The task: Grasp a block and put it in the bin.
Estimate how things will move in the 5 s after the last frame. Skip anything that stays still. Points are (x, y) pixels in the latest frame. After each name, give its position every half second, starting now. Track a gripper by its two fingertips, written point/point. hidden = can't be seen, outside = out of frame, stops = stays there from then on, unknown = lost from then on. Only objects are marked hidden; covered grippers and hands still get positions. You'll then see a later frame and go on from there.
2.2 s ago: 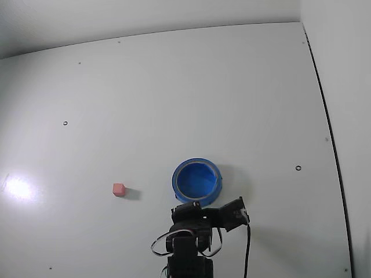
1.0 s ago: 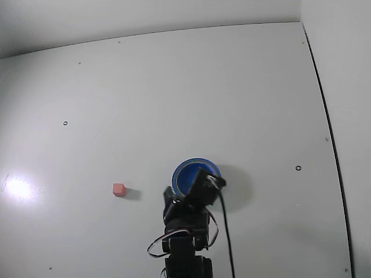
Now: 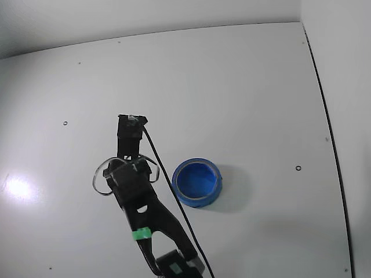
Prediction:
black robot gripper: (116, 173)/(134, 173) (112, 179)/(130, 179) (110, 185)/(126, 185) (111, 189)/(126, 189) (113, 191)/(125, 190) (116, 188)/(127, 188) (123, 182)/(134, 183) (129, 175)/(141, 178) (155, 169)/(166, 176) (182, 170)/(191, 179) (186, 175)/(193, 184)

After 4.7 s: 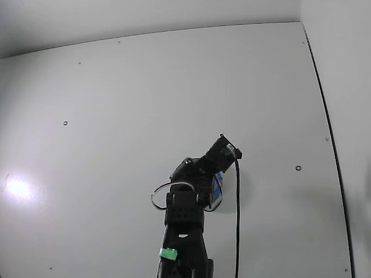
black robot gripper: (185, 171)/(193, 181) (186, 177)/(194, 186) (184, 174)/(194, 186) (186, 155)/(191, 161) (189, 189)/(191, 193) (191, 222)/(191, 227) stops

